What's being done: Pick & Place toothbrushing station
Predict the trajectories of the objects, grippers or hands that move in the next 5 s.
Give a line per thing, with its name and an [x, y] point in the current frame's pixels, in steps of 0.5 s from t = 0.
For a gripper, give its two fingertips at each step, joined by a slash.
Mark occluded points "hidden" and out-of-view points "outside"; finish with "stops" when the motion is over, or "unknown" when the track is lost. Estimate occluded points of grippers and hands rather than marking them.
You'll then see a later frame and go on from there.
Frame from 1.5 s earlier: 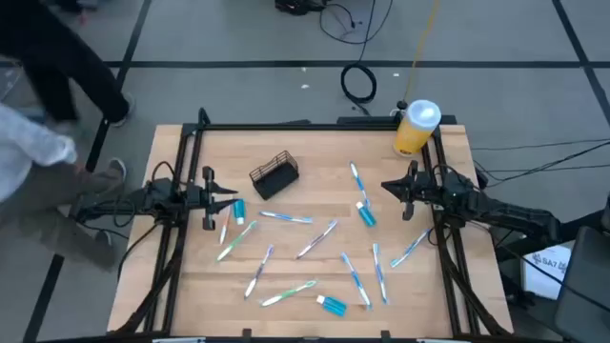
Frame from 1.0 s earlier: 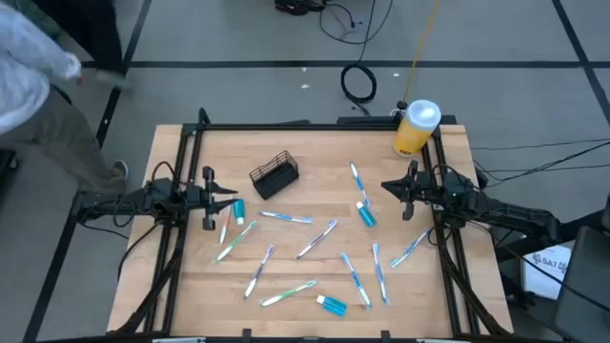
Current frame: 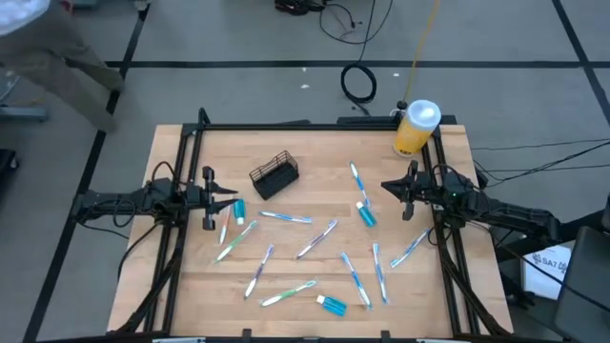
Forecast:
robot's left gripper: [239, 193]/[239, 200] [239, 193]/[239, 200] [239, 193]/[239, 200] [238, 192]/[238, 199] [226, 179]/[226, 185] [237, 185]/[240, 190] [225, 200]/[230, 202] [223, 204]/[228, 206] [226, 204]/[231, 206] [223, 201]/[229, 203] [228, 203]/[230, 204]
robot's right gripper: [381, 187]/[381, 187] [381, 187]/[381, 187] [381, 186]/[381, 185] [385, 179]/[385, 179] [390, 172]/[390, 172] [387, 175]/[387, 174] stops

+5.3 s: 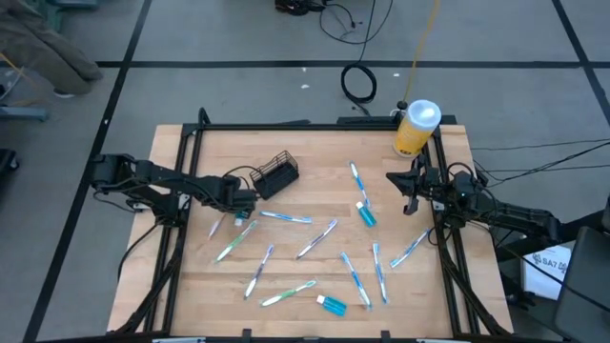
orange and white toothbrush: [222, 218] [224, 209] hidden [255, 174] [255, 160] [257, 158] [256, 159] [253, 170] [253, 177] [255, 177] [257, 173]
robot's left gripper: [229, 203]/[230, 204] [229, 195]/[230, 195] [244, 178]/[244, 178] [257, 165]/[257, 165] [256, 149]/[256, 149] [258, 146]/[258, 146] [258, 152]/[258, 152] [252, 161]/[252, 161] [254, 169]/[254, 169] [257, 170]/[257, 170] [253, 164]/[257, 166]

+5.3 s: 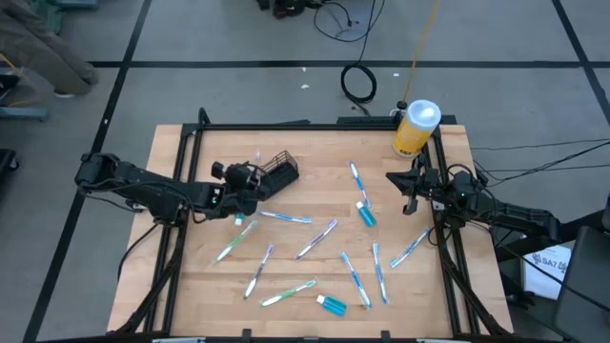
green and white toothbrush: [236, 241] [236, 241] [236, 241] [236, 241] hidden hidden hidden [241, 240] [248, 229] [257, 203] [267, 177]
robot's left gripper: [250, 161]/[258, 165] [249, 164]/[257, 170] [251, 178]/[257, 186] [254, 190]/[259, 199] [252, 206]/[256, 215] [247, 226]/[252, 235] [245, 226]/[251, 233] [249, 226]/[250, 227] [257, 221]/[257, 221] [268, 183]/[269, 183] [278, 153]/[278, 154]
robot's right gripper: [384, 178]/[384, 177] [386, 176]/[386, 176] [379, 181]/[379, 181] [347, 185]/[347, 184] [323, 197]/[324, 190] [321, 193]/[323, 183] [321, 186]/[323, 176] stops

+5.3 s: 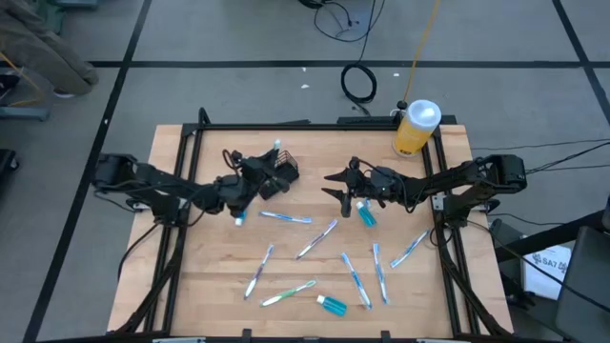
green and white toothbrush: [273, 162] [272, 160] [267, 166] [260, 177] [262, 177] stops
robot's left gripper: [278, 149]/[278, 149] [275, 148]/[275, 148] [270, 154]/[270, 154] [261, 164]/[263, 164] [259, 169]/[260, 170] [259, 166]/[260, 166] [264, 166]/[265, 166] [267, 170]/[271, 172] [262, 169]/[269, 173] [263, 183]/[268, 189] [254, 207]/[259, 212]

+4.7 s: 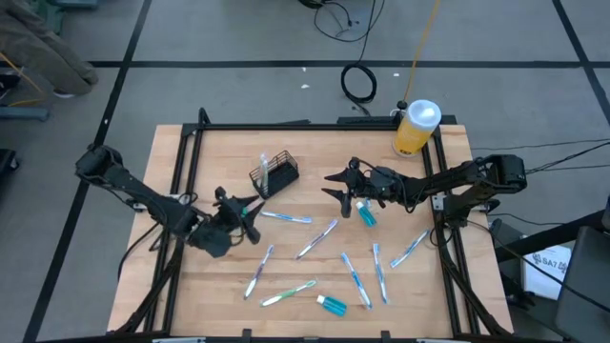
small blue mouthwash bottle: [241, 212] [241, 212] [241, 212] [241, 212] [241, 212] [241, 212] [243, 210] [243, 211] [243, 213] [243, 216] [251, 222]
robot's left gripper: [260, 196]/[265, 202] [251, 210]/[256, 215] [244, 215]/[249, 219] [237, 217]/[243, 220] [236, 218]/[242, 220] [234, 217]/[240, 219] [234, 217]/[241, 219] [234, 218]/[241, 220] [234, 221]/[240, 223] [235, 221]/[239, 223] [242, 231]/[246, 234]

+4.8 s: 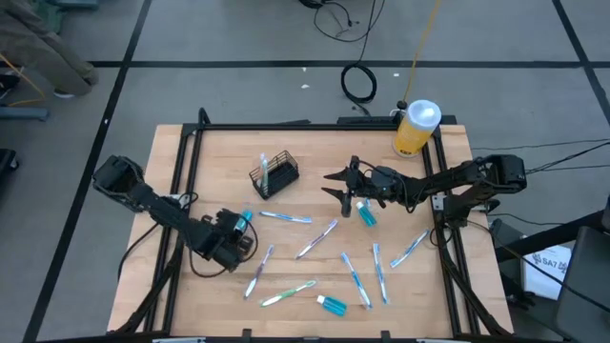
small blue mouthwash bottle: [243, 221] [264, 223] [282, 227] [287, 227] [289, 227] [290, 227] [291, 227] [291, 227] [291, 227] [291, 224] [297, 218]
robot's left gripper: [235, 227]/[239, 230] [252, 228]/[256, 232] [276, 233]/[279, 237] [278, 229]/[280, 233] [281, 229]/[283, 234] [280, 227]/[283, 233] [281, 226]/[283, 233] [281, 226]/[283, 233] [281, 225]/[283, 233] [280, 213]/[283, 227] [260, 187]/[264, 204]
robot's right gripper: [321, 187]/[323, 177] [316, 215]/[315, 203] [293, 240]/[289, 224] [292, 235]/[289, 221] [292, 232]/[290, 222] [292, 231]/[290, 224] [292, 230]/[290, 223] [292, 230]/[290, 223] [292, 230]/[290, 223] [292, 228]/[290, 221] [296, 222]/[295, 215]

